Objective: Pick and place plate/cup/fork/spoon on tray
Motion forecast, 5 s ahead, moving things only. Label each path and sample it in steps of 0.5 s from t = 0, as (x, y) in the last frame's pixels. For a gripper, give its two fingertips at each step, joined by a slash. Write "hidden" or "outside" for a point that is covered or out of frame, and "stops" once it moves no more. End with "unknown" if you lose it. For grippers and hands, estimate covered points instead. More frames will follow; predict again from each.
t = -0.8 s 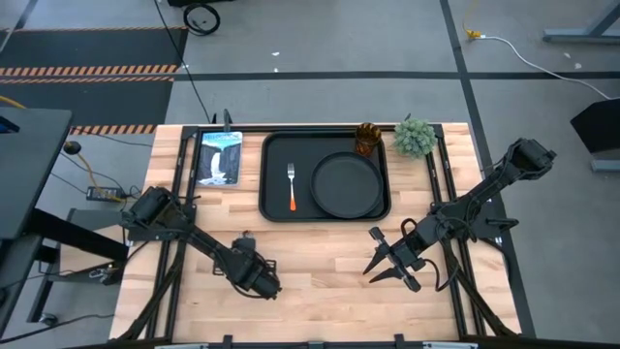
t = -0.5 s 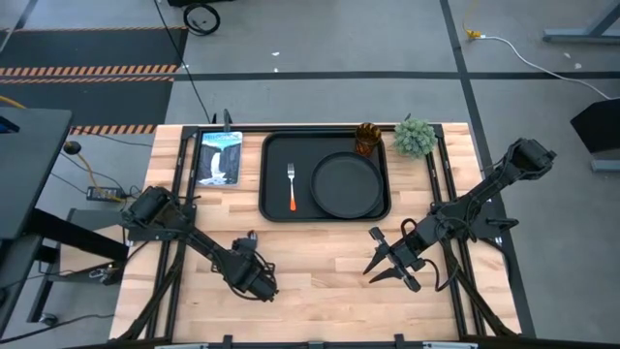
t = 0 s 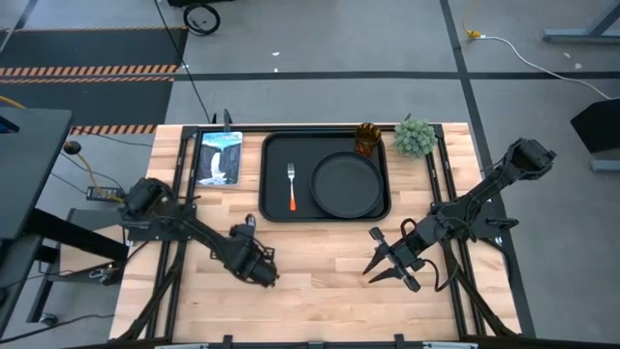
spoon with orange-yellow handle: (247, 242) (262, 207) (273, 177) (276, 176) (278, 183) stops
robot's left gripper: (244, 251)/(248, 251) (258, 213)/(263, 214) (272, 184)/(276, 184) (275, 182)/(279, 182) (277, 188)/(281, 188) (280, 189)/(284, 189) (278, 190)/(285, 190) (275, 185)/(283, 187) (289, 196)/(295, 200) (285, 176)/(292, 183) (297, 173)/(302, 183)
robot's right gripper: (370, 282)/(364, 275) (370, 282)/(364, 275) (369, 282)/(364, 274) (369, 282)/(364, 274) (369, 282)/(364, 274) (370, 282)/(364, 274) (371, 284)/(365, 276) (374, 276)/(368, 268) (380, 233)/(378, 227) (383, 212)/(383, 210) (383, 193)/(383, 192)

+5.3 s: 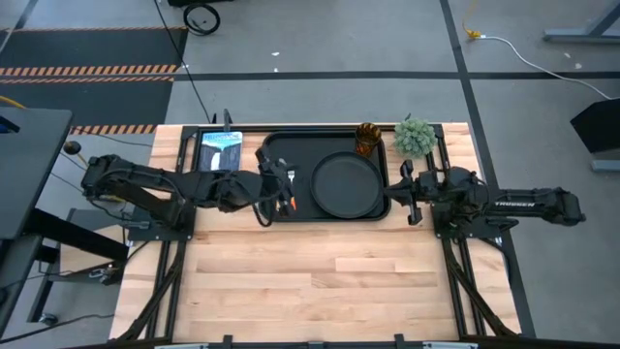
robot's left gripper: (303, 166)/(307, 176) (288, 192)/(290, 204) (274, 223)/(273, 235) (273, 215)/(273, 226) (272, 212)/(272, 222) (253, 237)/(249, 246) (226, 241)/(220, 248) (234, 234)/(229, 242) stops

